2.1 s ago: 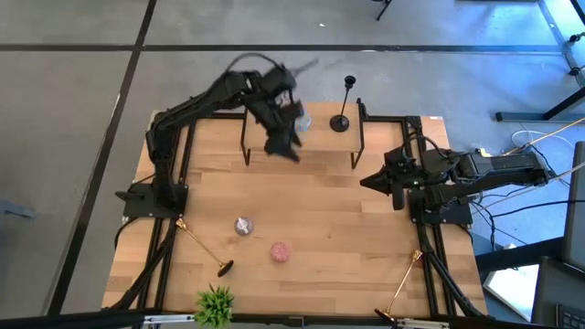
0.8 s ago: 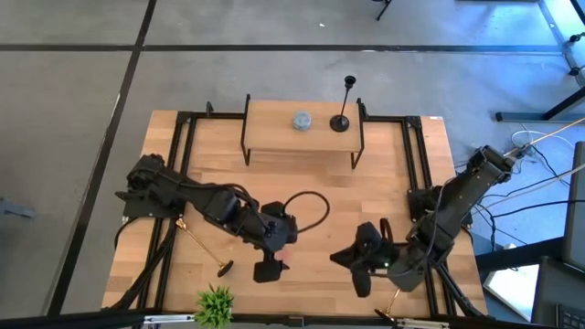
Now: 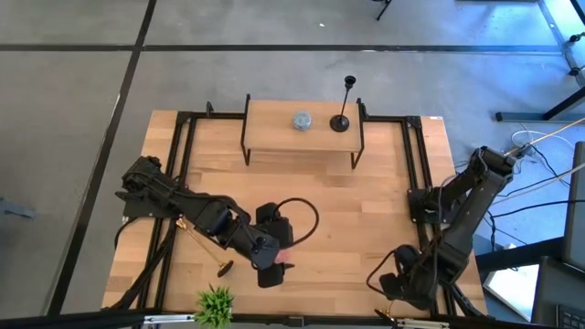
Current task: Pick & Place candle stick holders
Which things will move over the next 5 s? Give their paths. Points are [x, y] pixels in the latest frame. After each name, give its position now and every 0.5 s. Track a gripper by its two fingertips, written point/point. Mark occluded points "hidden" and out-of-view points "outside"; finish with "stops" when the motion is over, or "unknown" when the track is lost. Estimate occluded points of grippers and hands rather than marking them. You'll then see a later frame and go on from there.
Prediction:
gold candlestick holder: [400, 287] [400, 287] [400, 287] [400, 287] [380, 265] [355, 238] [346, 229] [340, 225] [335, 221] [335, 220] [330, 216]
robot's left gripper: [290, 234]/[293, 265] [291, 233]/[294, 265] [291, 233]/[295, 264] [292, 234]/[295, 265] [292, 232]/[296, 263] [282, 196]/[293, 227] [287, 205]/[283, 242] [307, 192]/[298, 228] [312, 198]/[304, 233] [339, 204]/[333, 234] [338, 208]/[334, 222]
robot's right gripper: [406, 291]/[407, 291] [403, 291]/[417, 287] [393, 289]/[408, 286] [388, 296]/[401, 293] [384, 289]/[385, 288] [352, 254]/[353, 253] [327, 229]/[328, 228] [322, 235]/[322, 234] [320, 236]/[320, 235] [319, 234]/[319, 233] [316, 231]/[316, 230]

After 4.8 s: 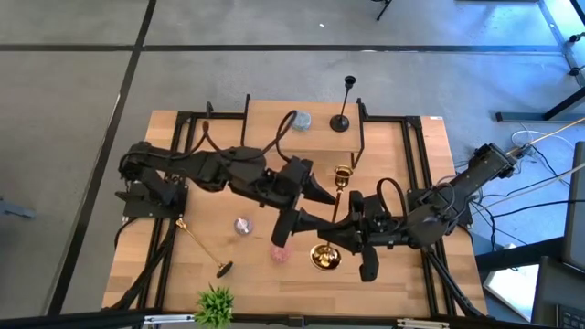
gold candlestick holder: [334, 218] [324, 213] [306, 184] [293, 140] [282, 88] [282, 62] [271, 77] [264, 78] [258, 79] [257, 80] [263, 87]
robot's left gripper: [338, 205]/[333, 226] [339, 208]/[337, 216] [324, 200]/[324, 201] [291, 128]/[291, 128] [291, 81]/[291, 82] [288, 55]/[288, 55] [273, 68]/[273, 68] [262, 73]/[263, 73] [262, 72]/[263, 73] [261, 73]/[261, 73] [267, 78]/[268, 78]
robot's right gripper: [318, 234]/[318, 232] [310, 228]/[311, 227] [310, 219]/[312, 209] [317, 235]/[319, 217] [339, 199]/[342, 187] [362, 171]/[362, 162] [369, 168]/[369, 158] [366, 159]/[367, 150] [366, 158]/[367, 150] [362, 159]/[364, 151] [358, 160]/[359, 152]

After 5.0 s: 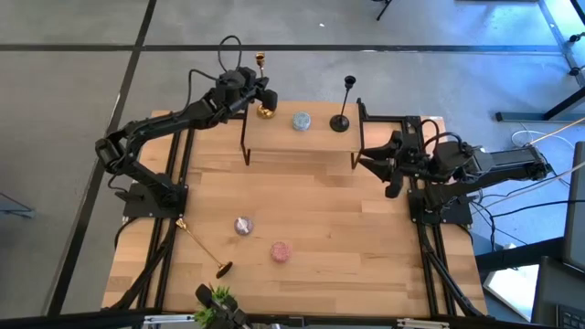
robot's left gripper: [267, 78]/[268, 78] [265, 77]/[266, 77] [264, 77]/[265, 77] [264, 77]/[264, 77] [263, 80]/[264, 80] [264, 85]/[265, 86] [264, 85]/[265, 86] [264, 86]/[265, 86] [262, 88]/[263, 89] [260, 90]/[268, 94] [252, 89]/[264, 96]

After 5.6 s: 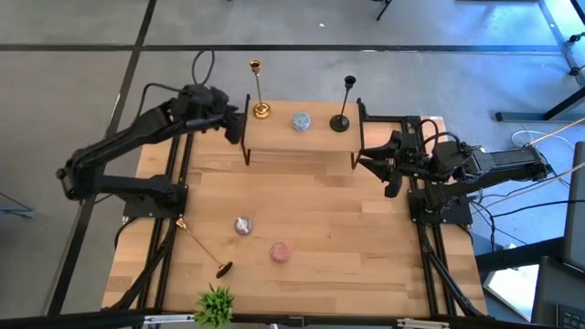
robot's left gripper: [238, 109]/[247, 118] [242, 136]/[247, 145] [239, 163]/[241, 173] [228, 191]/[228, 202] [229, 195]/[230, 206] [234, 199]/[234, 212] [243, 205]/[240, 219] [232, 215]/[231, 228] [233, 214]/[232, 232] [242, 218]/[239, 238] [246, 217]/[242, 237]
robot's right gripper: [358, 160]/[359, 152] [357, 160]/[359, 153] [332, 178]/[334, 172] [318, 195]/[320, 190] [318, 197]/[320, 191] [316, 230]/[318, 224] [315, 240]/[318, 234] [313, 230]/[316, 224] [313, 227]/[317, 219] stops

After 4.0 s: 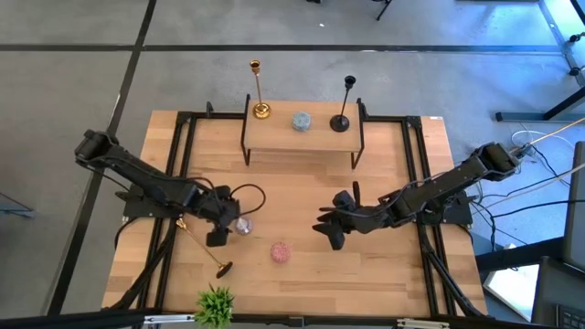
lilac round candle tin: [243, 226] [243, 226] [243, 226] [244, 227] [244, 226] [254, 228] [271, 231] stops
robot's left gripper: [233, 214]/[232, 232] [242, 218]/[239, 238] [246, 217]/[242, 237] [249, 220]/[244, 239] [245, 218]/[241, 237] [243, 219]/[241, 234] [247, 216]/[245, 227] [248, 219]/[246, 230] [267, 217]/[260, 232] [274, 220]/[266, 238] [278, 222]/[270, 240]

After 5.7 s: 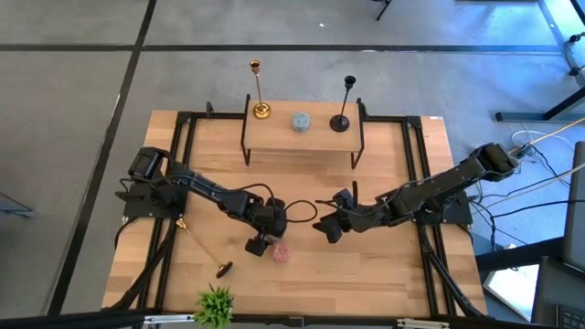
lilac round candle tin: [274, 231] [274, 232] [275, 233] [274, 222] [273, 211] [279, 206] [285, 203] [286, 203] [284, 202] stops
robot's left gripper: [280, 225]/[272, 243] [278, 226]/[270, 243] [278, 227]/[270, 244] [276, 226]/[269, 242] [276, 208]/[270, 225] [291, 196]/[287, 214] [292, 193]/[289, 212] [293, 192]/[290, 211] [291, 191]/[287, 210] [290, 191]/[287, 210] [282, 184]/[279, 205]
robot's right gripper: [313, 226]/[320, 220] [313, 226]/[320, 220] [313, 226]/[320, 220] [313, 226]/[320, 220] [312, 222]/[321, 221] [301, 206]/[309, 210] [290, 194]/[296, 199] [285, 198]/[291, 202] [278, 198]/[285, 202] stops

